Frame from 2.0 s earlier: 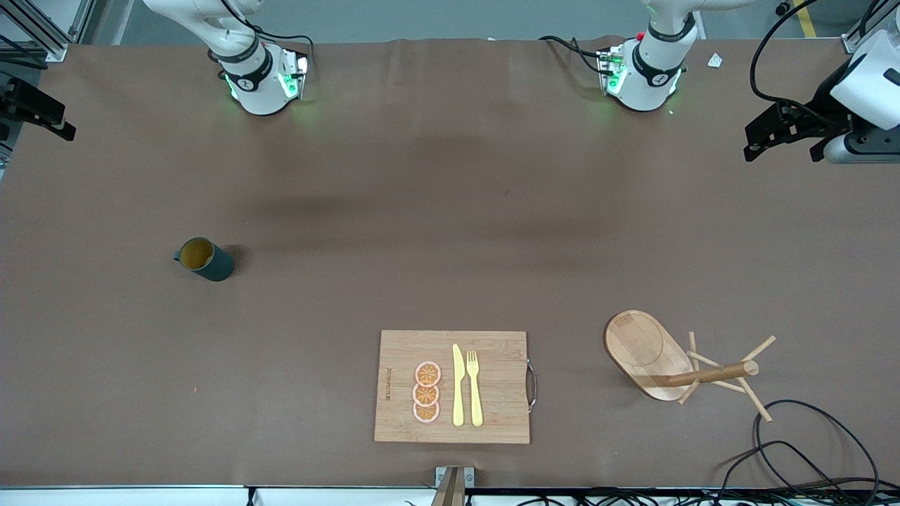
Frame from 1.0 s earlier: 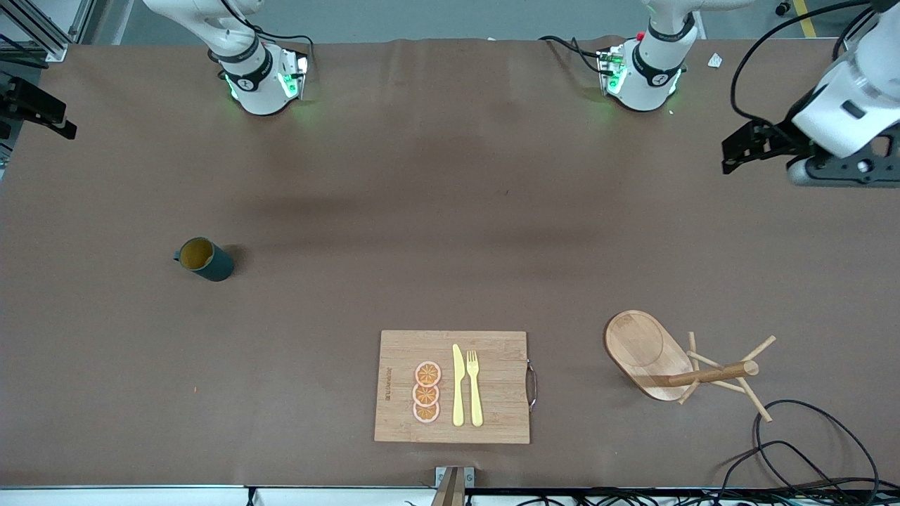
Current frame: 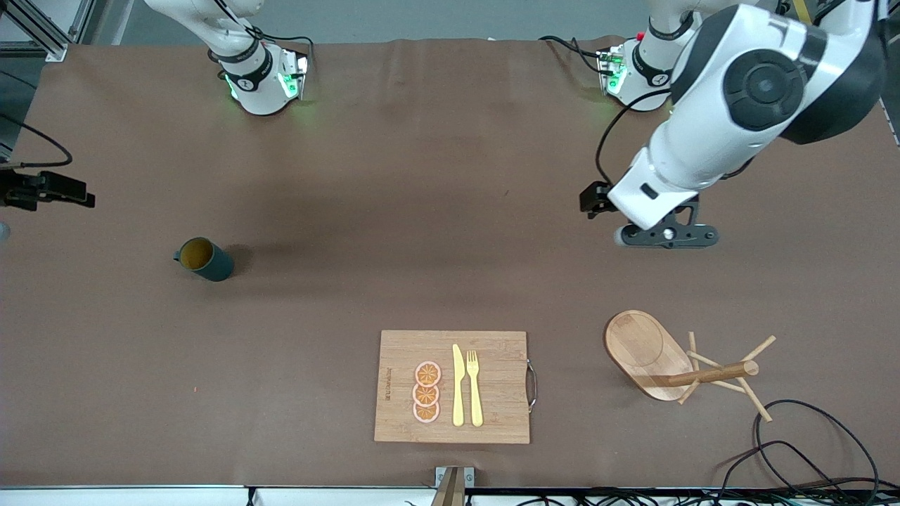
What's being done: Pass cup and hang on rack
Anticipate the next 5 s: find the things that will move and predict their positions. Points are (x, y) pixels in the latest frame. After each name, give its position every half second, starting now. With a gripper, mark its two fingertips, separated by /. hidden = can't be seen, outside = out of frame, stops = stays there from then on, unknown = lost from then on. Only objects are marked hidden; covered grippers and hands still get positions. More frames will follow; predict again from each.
dark teal mug: (205, 259) (205, 259) (205, 259) (205, 259) (205, 259) (205, 259) (210, 259) (239, 255) (302, 245) (394, 231) (449, 235)
robot's right gripper: (37, 204)/(91, 201) (58, 238)/(106, 230) (107, 268)/(148, 248) (145, 273)/(181, 254) (166, 272)/(197, 254) (185, 267)/(190, 264) (189, 267)/(191, 266) (216, 260)/(218, 260) (282, 248)/(283, 248) (377, 229)/(378, 229) (434, 234)/(435, 234)

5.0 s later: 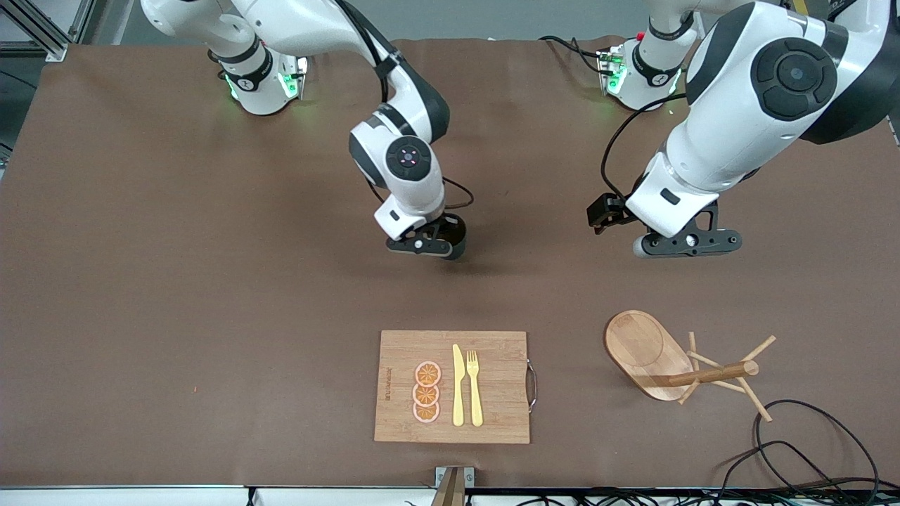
dark teal mug: (447, 235) (467, 236) stops
robot's left gripper: (600, 229)/(653, 227) (600, 229)/(653, 227) (600, 229)/(653, 226) (599, 229)/(653, 226) (569, 218)/(623, 217) (490, 199)/(540, 191) (448, 199)/(492, 185) (424, 198)/(462, 179) (429, 217)/(459, 197) (438, 230)/(462, 213) (441, 232)/(460, 218)
robot's right gripper: (430, 233)/(432, 233) (450, 235)/(451, 235) (451, 232)/(454, 233) (442, 233)/(468, 237) (380, 237)/(423, 240) (271, 253)/(317, 249) (182, 247)/(230, 240) (90, 232)/(142, 228) (42, 215)/(101, 214) (45, 216)/(103, 216) (59, 212)/(115, 210)

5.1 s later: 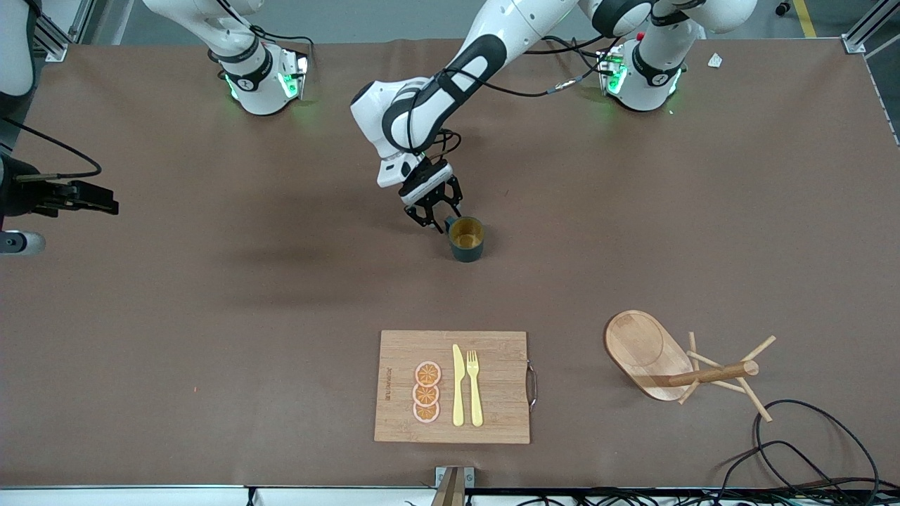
dark teal mug: (465, 239) (465, 240) (457, 243) (485, 259) (544, 290) (609, 325) (646, 348) (667, 363) (654, 347) (671, 334) (679, 340)
robot's left gripper: (442, 232)/(460, 219) (448, 235)/(461, 225) (443, 234)/(449, 230) (457, 248)/(464, 242) (512, 274)/(519, 266) (590, 316)/(594, 306) (668, 342)/(668, 331) (677, 355)/(673, 343) (669, 342)/(666, 330) (688, 328)/(687, 317) (697, 335)/(695, 324)
robot's right gripper: (58, 210)/(114, 208) (40, 187)/(97, 186) (23, 158)/(84, 156) (14, 142)/(76, 140) (17, 143)/(79, 141) (18, 143)/(80, 141) (16, 145)/(78, 143) (15, 145)/(77, 143) (7, 136)/(69, 136) (5, 130)/(66, 130) (14, 131)/(74, 131)

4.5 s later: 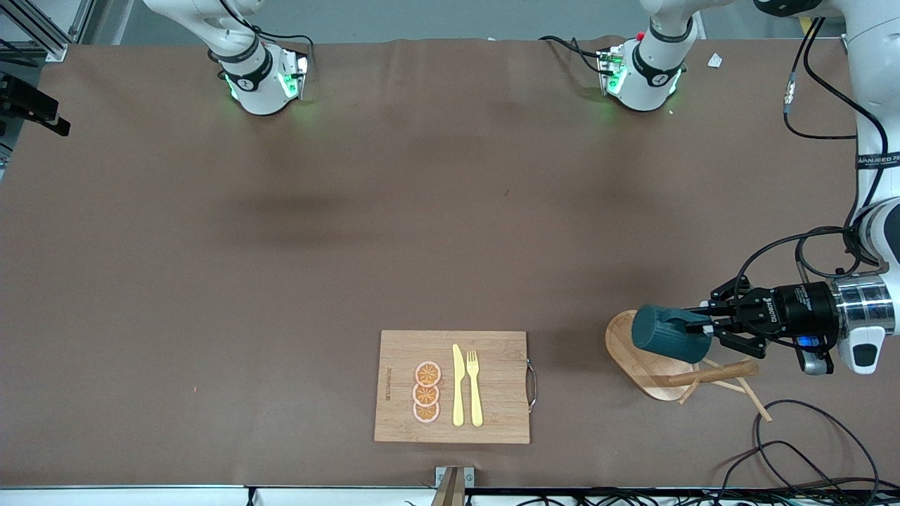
dark teal mug: (672, 333) (680, 340) (688, 347) (690, 351) (691, 353) stops
robot's left gripper: (689, 328)/(687, 317) (700, 337)/(696, 325) (711, 343)/(707, 333) (711, 346)/(707, 335) (714, 350)/(710, 339) (716, 356)/(709, 337) (741, 371)/(720, 322) (713, 324)/(714, 281) (678, 255)/(712, 226) (702, 213)/(756, 198) (733, 176)/(791, 170)

